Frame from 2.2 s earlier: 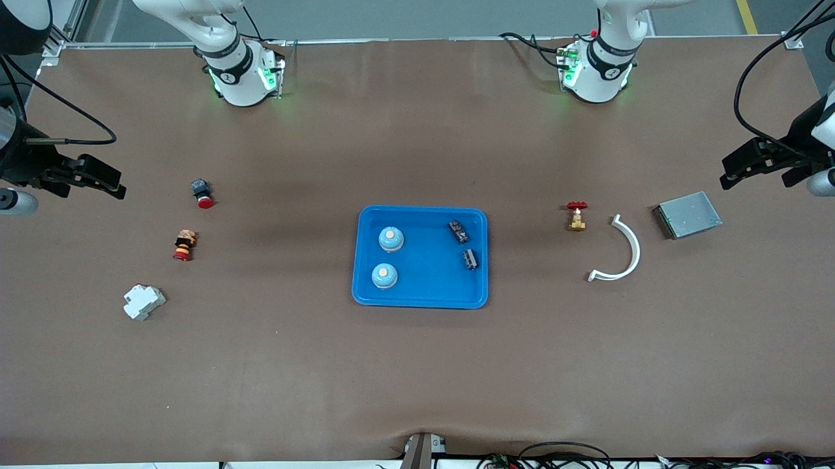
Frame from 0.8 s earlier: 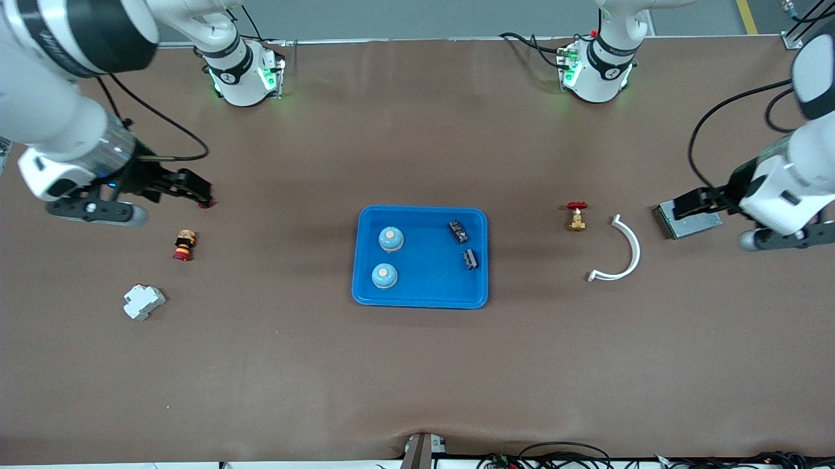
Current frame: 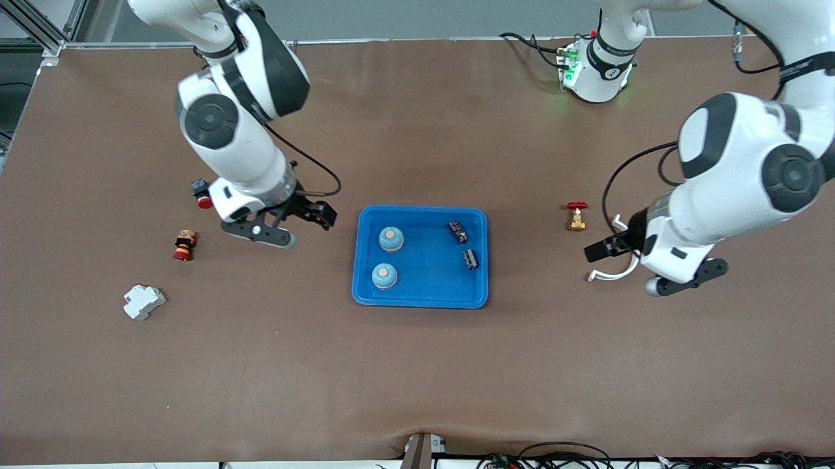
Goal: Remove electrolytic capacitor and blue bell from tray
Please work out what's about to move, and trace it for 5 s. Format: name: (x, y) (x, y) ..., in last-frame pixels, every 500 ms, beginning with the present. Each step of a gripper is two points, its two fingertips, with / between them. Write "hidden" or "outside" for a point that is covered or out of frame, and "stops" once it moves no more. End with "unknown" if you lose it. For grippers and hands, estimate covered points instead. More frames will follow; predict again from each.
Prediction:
light blue bell: (390, 238) (390, 238) (390, 238) (390, 238) (390, 238) (390, 238) (390, 238) (390, 238) (390, 238) (356, 244) (288, 250)
robot's left gripper: (586, 257)/(625, 243) (542, 269)/(577, 250) (503, 273)/(534, 250) (476, 269)/(504, 245) (461, 267)/(488, 243) (451, 266)/(478, 245) (451, 268)/(478, 247) (451, 270)/(477, 249) stops
robot's right gripper: (287, 217)/(326, 226) (325, 233)/(361, 242) (356, 229)/(390, 238) (366, 232)/(398, 242) (371, 234)/(403, 243) (373, 236)/(404, 245) (376, 235)/(405, 243) (381, 238)/(402, 244) (381, 237)/(402, 244) (340, 243)/(365, 247) (279, 248)/(304, 248)

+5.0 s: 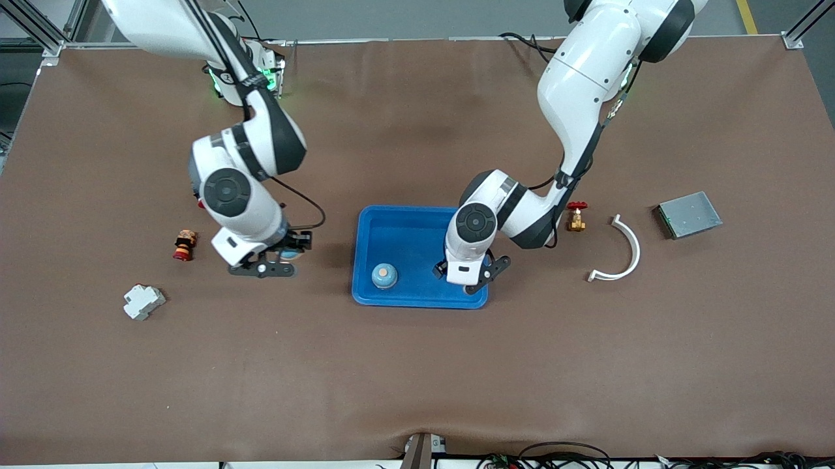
light blue bell: (288, 250) (252, 247) (240, 249) (232, 252) (236, 256) stops
short black electrolytic capacitor: hidden hidden (449, 271) (448, 272) (466, 273) (519, 267) (582, 258) (628, 252) (618, 247) (609, 242) (604, 241)
robot's left gripper: (445, 270)/(470, 250) (448, 272)/(473, 252) (455, 269)/(467, 259) (455, 270)/(465, 262) (468, 273)/(478, 265) (523, 262)/(536, 255) (585, 257)/(599, 254) (631, 256)/(646, 255) (614, 248)/(627, 249) (604, 245)/(617, 246) (600, 246)/(613, 246)
robot's right gripper: (279, 248)/(304, 248) (239, 246)/(265, 244) (226, 250)/(250, 247) (218, 253)/(240, 248) (224, 261)/(245, 256) (226, 263)/(248, 258) (223, 267)/(255, 259) (217, 273)/(252, 268) (256, 267)/(293, 266) (293, 264)/(330, 267) (338, 261)/(373, 268)

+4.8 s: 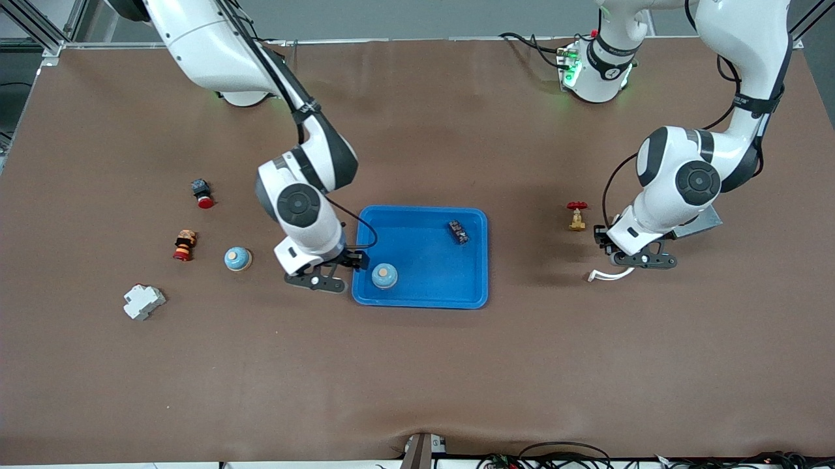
light blue bell: (384, 275) (384, 275) (384, 275) (384, 275) (384, 275) (384, 275) (384, 275) (384, 275) (361, 278) (302, 291) (256, 301)
robot's left gripper: (602, 245)/(616, 246) (597, 247)/(610, 247) (600, 248)/(612, 248) (598, 248)/(610, 248) (599, 248)/(612, 249) (594, 253)/(628, 253) (595, 250)/(632, 247) (565, 262)/(602, 250) (508, 259)/(541, 240) (467, 252)/(497, 233) (449, 248)/(476, 226)
robot's right gripper: (321, 262)/(356, 268) (345, 265)/(379, 273) (358, 270)/(391, 279) (365, 272)/(397, 281) (368, 270)/(400, 279) (370, 271)/(399, 279) (374, 275)/(396, 281) (374, 271)/(396, 278) (352, 268)/(376, 274) (288, 289)/(313, 290) (240, 302)/(265, 299)

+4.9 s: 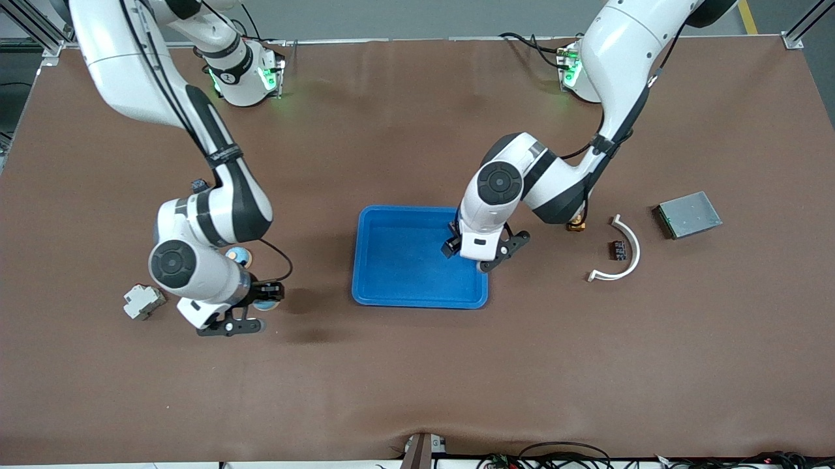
light blue bell: (264, 300) (236, 304) (227, 306) stops
long black electrolytic capacitor: (458, 232) hidden hidden hidden hidden hidden hidden hidden (535, 253) (611, 241) (651, 246)
robot's left gripper: (453, 251)/(481, 230) (443, 242)/(471, 223) (442, 241)/(468, 222) (442, 241)/(468, 221) (444, 239)/(465, 223) (450, 235)/(459, 228) (451, 242)/(460, 235) (482, 251)/(492, 244) (543, 253)/(555, 247) (610, 244)/(623, 241) (644, 243)/(657, 244)
robot's right gripper: (252, 299)/(277, 297) (224, 306)/(248, 301) (214, 308)/(237, 302) (211, 309)/(235, 303) (213, 311)/(236, 305) (207, 312)/(230, 306) (209, 312)/(231, 306) (210, 312)/(233, 306) (211, 312)/(233, 306) (205, 313)/(238, 304) (198, 313)/(232, 304)

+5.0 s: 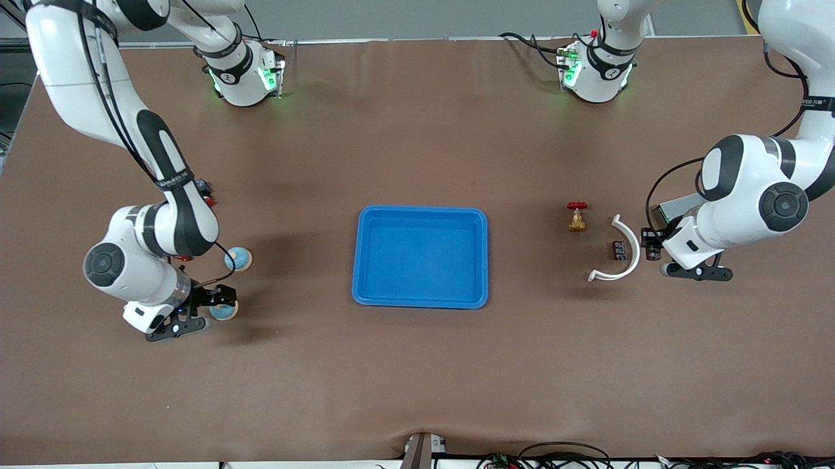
long black electrolytic capacitor: (651, 246) (652, 244) (654, 249) (653, 253) (652, 256) (652, 259) stops
robot's left gripper: (644, 243)/(657, 244) (650, 246)/(662, 248) (652, 252)/(664, 254) (649, 257)/(661, 260) (648, 259)/(660, 262) (647, 259)/(667, 263) (648, 257)/(684, 264) (657, 247)/(695, 252) (680, 242)/(722, 244) (722, 237)/(770, 236) (750, 233)/(803, 229)
robot's right gripper: (198, 313)/(232, 304) (174, 297)/(212, 286) (155, 275)/(195, 264) (144, 253)/(186, 244) (110, 229)/(157, 219) (87, 227)/(139, 217) (56, 214)/(112, 209) (45, 202)/(101, 199) (45, 195)/(99, 194) stops

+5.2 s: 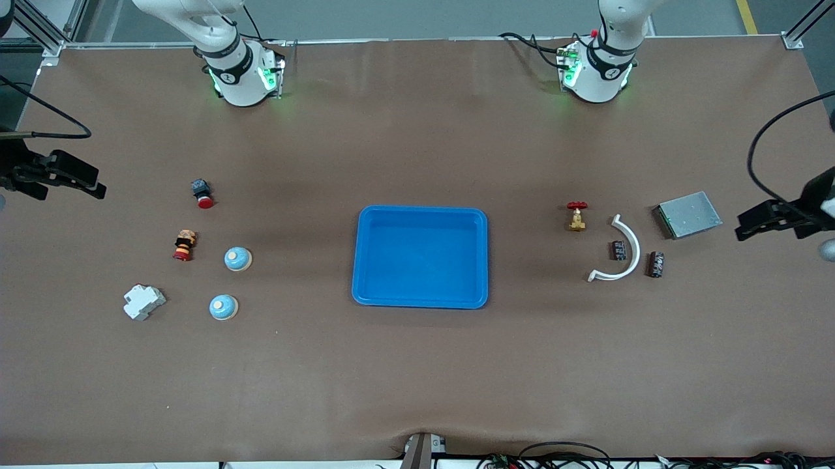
robot's left gripper: (741, 235)/(796, 232) (699, 232)/(756, 231) (703, 204)/(759, 203) (732, 174)/(788, 172) (717, 172)/(778, 171) (724, 171)/(781, 170) (722, 171)/(778, 170) (706, 182)/(761, 181) (706, 192)/(762, 193) (687, 189)/(748, 191) (686, 197)/(746, 195)

